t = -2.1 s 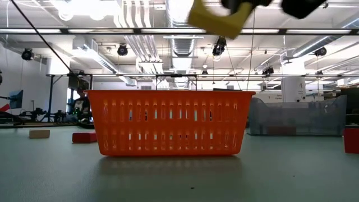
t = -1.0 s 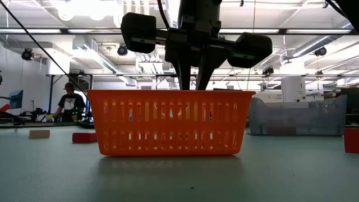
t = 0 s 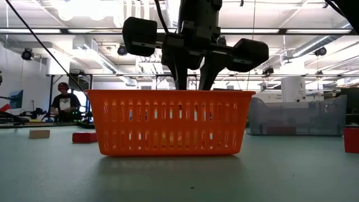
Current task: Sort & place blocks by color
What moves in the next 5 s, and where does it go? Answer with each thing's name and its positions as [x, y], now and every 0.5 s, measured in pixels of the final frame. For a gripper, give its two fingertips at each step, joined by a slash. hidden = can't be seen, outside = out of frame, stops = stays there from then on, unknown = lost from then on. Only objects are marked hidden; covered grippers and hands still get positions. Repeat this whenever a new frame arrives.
plain wooden block: [39, 134] [39, 134] [39, 134] [39, 134] [39, 134] [39, 134] [39, 134] [39, 134] [40, 134] [52, 124] [103, 77]
robot's left gripper: outside outside [125, 27]/[130, 16] [91, 83]/[103, 78] [41, 116]/[57, 117] [28, 124]/[46, 126] [30, 126]/[48, 127] [29, 126]/[53, 127] [31, 131]/[57, 134] [51, 128]/[62, 128] [107, 73]/[114, 69]
robot's right gripper: [183, 108]/[194, 109] [191, 71]/[209, 75] [229, 52]/[237, 55] [240, 37]/[246, 41] [247, 31]/[250, 36] [247, 31]/[250, 36] [246, 30]/[250, 35] [246, 31]/[250, 36] [246, 31]/[250, 35] [246, 31]/[250, 35] [247, 28]/[250, 33]

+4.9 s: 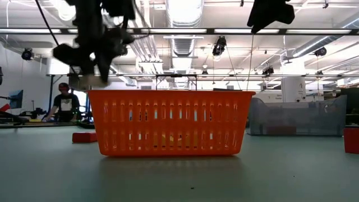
plain wooden block: [93, 81] [143, 59] hidden hidden hidden hidden hidden hidden hidden hidden hidden
robot's left gripper: [95, 83]/[103, 81] [145, 61]/[148, 57] [168, 85]/[168, 84] [178, 95]/[178, 96] [178, 102]/[178, 102] [175, 106]/[176, 106] [175, 87]/[177, 85] [175, 55]/[179, 50] [175, 33]/[179, 25] [167, 3]/outside outside
robot's right gripper: [248, 27]/[251, 32] [245, 29]/[250, 34] [245, 22]/[250, 27] [247, 15]/[253, 21] [245, 16]/[250, 22] [245, 17]/[250, 22] [245, 15]/[251, 21] [286, 9]/[285, 21] [355, 18]/[337, 30] outside/[355, 91] outside/[338, 112]

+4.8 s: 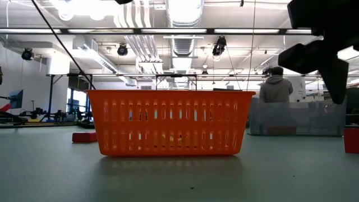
red triangular block: [353, 140] [353, 140] [353, 140] [353, 140] [349, 140] [342, 114] [298, 89] [272, 86] [274, 112] [275, 121] [276, 125]
robot's right gripper: outside/[346, 102] outside/[331, 115] outside/[352, 139] outside/[345, 147] outside/[356, 149] outside/[343, 119] [281, 65]/[278, 70] [271, 89]/[269, 90] [273, 114]/[273, 115] [272, 114]/[272, 115] [271, 107]/[272, 108]

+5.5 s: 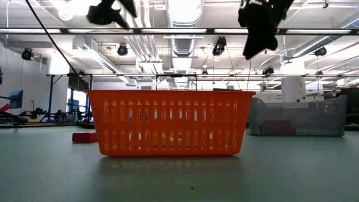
robot's left gripper: [127, 29]/[134, 18] [52, 49]/[65, 39] outside outside outside outside outside outside outside [12, 96]/[21, 89] [116, 40]/[120, 31]
robot's right gripper: [243, 56]/[245, 59] [234, 43]/[235, 46] [230, 41]/[232, 43] [230, 41]/[231, 43] [230, 41]/[231, 43] [230, 41]/[231, 43] [230, 41]/[231, 43] [230, 41]/[231, 43] [230, 41]/[231, 43] [234, 28]/[234, 30] [215, 4]/[215, 7]

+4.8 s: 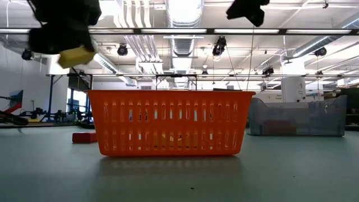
yellow rectangular block: [77, 56] hidden hidden hidden hidden hidden hidden hidden hidden hidden [177, 39]
robot's left gripper: [88, 59]/[93, 51] [153, 2]/outside outside outside outside outside outside outside outside outside outside
robot's right gripper: [225, 15]/[226, 17] outside outside outside outside outside outside outside outside [192, 19]/[193, 30] [185, 40]/[184, 53]

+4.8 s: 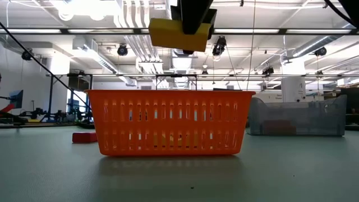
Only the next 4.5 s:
yellow rectangular block: [179, 35] [175, 46] [171, 85] [169, 139] stops
flat red block: [86, 137] [86, 137] [86, 137] [86, 137] [86, 137] [86, 137] [86, 137] [86, 137] [83, 137] [111, 99]
robot's left gripper: outside outside outside outside [117, 41]/[122, 27] [98, 91]/[109, 81] [89, 128]/[103, 125] [93, 130]/[108, 128] [91, 137]/[105, 136] [113, 115]/[121, 113]
robot's right gripper: [187, 35]/[187, 48] [184, 48]/[182, 62] [181, 45]/[180, 63] [186, 35]/[186, 51] [176, 1]/[178, 10] outside outside outside outside outside

